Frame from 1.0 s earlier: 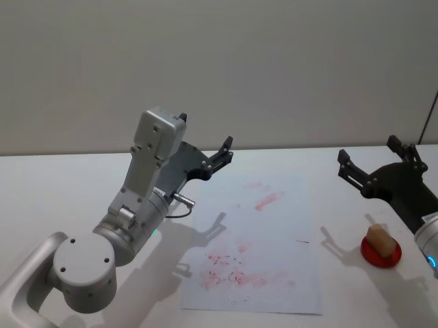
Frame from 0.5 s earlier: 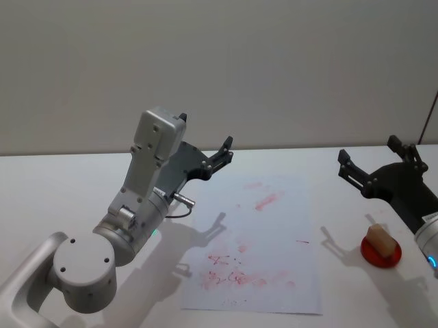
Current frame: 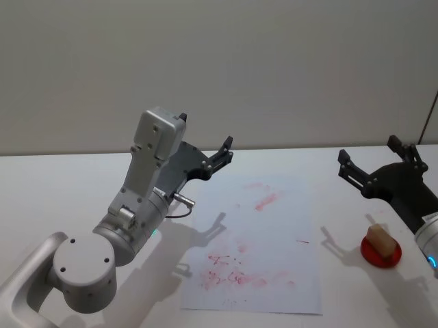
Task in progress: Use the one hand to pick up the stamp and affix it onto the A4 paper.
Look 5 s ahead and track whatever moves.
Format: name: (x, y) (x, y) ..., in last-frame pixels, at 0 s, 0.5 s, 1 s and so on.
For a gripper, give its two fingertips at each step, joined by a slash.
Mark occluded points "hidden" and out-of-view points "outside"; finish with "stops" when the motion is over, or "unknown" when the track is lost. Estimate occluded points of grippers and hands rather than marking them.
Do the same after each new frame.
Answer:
wooden stamp: (381, 241) (381, 241) (381, 241) (381, 241) (381, 241) (381, 241) (381, 241) (384, 240) (380, 236) (348, 226) (317, 217)
robot's right gripper: (342, 157)/(388, 142) (358, 162)/(404, 149) (373, 186)/(419, 172) (377, 220)/(422, 204) (374, 239)/(417, 221) (363, 246)/(404, 226) (363, 249)/(397, 232) (371, 246)/(387, 237) (372, 239)/(381, 234) (341, 204)/(350, 199) (303, 199)/(312, 194)

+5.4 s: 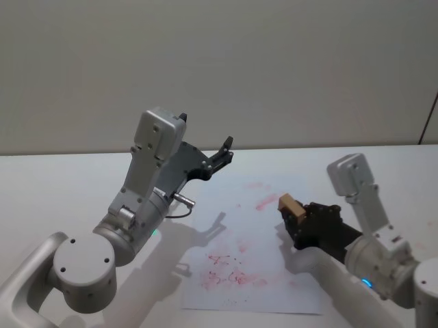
wooden stamp: (292, 210) (277, 225) (281, 232) (279, 210) (289, 187) (341, 172) (382, 190) (394, 214) (395, 227) (389, 234) (387, 237)
robot's right gripper: (285, 214)/(293, 208) (271, 228)/(279, 223) (276, 238)/(284, 233) (272, 231)/(281, 227) (277, 183)/(286, 181) (339, 174)/(349, 172) (374, 194)/(384, 191) (389, 220)/(399, 216) (389, 233)/(399, 229) (381, 236)/(393, 231) (369, 240)/(399, 228)

